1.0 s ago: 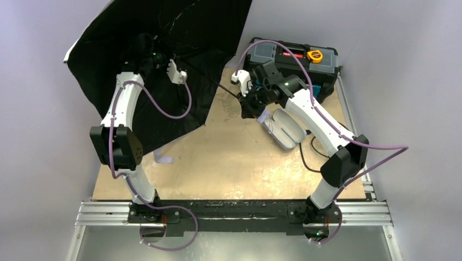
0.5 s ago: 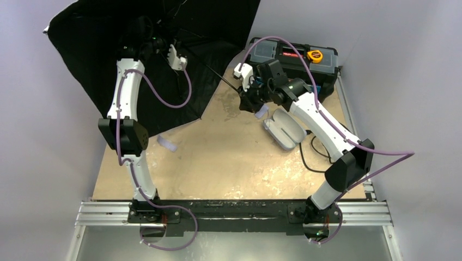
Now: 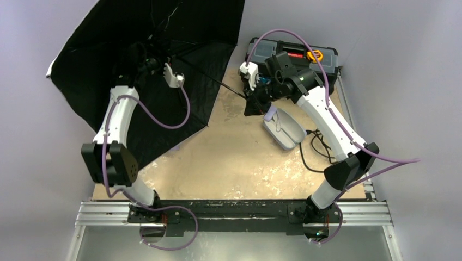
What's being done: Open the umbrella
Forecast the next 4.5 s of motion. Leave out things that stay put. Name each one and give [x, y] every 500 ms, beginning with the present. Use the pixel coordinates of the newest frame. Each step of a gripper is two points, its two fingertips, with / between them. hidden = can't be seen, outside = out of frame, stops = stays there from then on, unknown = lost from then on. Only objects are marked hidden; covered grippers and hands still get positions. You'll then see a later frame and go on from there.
black and lavender umbrella: [148, 65] [142, 66] [151, 40] [138, 44] [170, 56] [169, 83] [159, 97] [152, 107] stops
robot's left gripper: [169, 39]/[167, 50] [182, 47]/[181, 62] [181, 66]/[191, 85] [178, 90]/[188, 111] [184, 111]/[188, 134] [208, 124]/[199, 151] [206, 40]/[211, 79] [111, 50]/[145, 72] [101, 115]/[138, 135] [112, 121]/[144, 139]
robot's right gripper: [245, 113]/[245, 113] [240, 115]/[240, 115] [227, 100]/[228, 100] [204, 105]/[204, 105] [200, 135]/[201, 134] [214, 138]/[220, 126] [231, 131]/[239, 114] [238, 116]/[249, 98] [210, 127]/[219, 106] [253, 90]/[271, 75]

